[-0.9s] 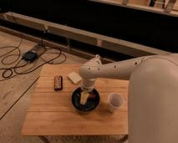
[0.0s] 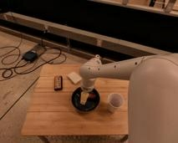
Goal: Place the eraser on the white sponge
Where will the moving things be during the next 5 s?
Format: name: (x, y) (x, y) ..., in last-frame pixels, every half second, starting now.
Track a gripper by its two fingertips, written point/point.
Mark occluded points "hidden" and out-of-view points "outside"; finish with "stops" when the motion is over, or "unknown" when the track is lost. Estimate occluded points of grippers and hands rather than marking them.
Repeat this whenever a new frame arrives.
robot's right gripper: (82, 104)/(87, 88) (82, 104)/(87, 88) (82, 104)/(87, 88) (82, 103)/(87, 88) (77, 96)/(84, 81) (69, 91)/(77, 77) (63, 87)/(71, 75) (56, 85)/(65, 73) (52, 86)/(61, 75) (51, 88)/(60, 77) (53, 90)/(62, 79)

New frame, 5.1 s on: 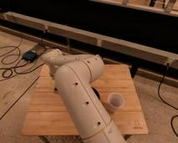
black and brown eraser: (58, 83) hidden hidden hidden (65, 80) (70, 78) (74, 77) (74, 77) (74, 77) (70, 79) (67, 82)
robot's right gripper: (52, 90)/(62, 79) (53, 89)/(61, 80) (58, 86)/(59, 84) (61, 85)/(61, 84) (63, 81)/(64, 80) (69, 78)/(70, 77) (72, 78)/(72, 77) (70, 80)/(75, 74) (68, 82)/(78, 71) (69, 81)/(78, 70) (69, 79)/(79, 68)

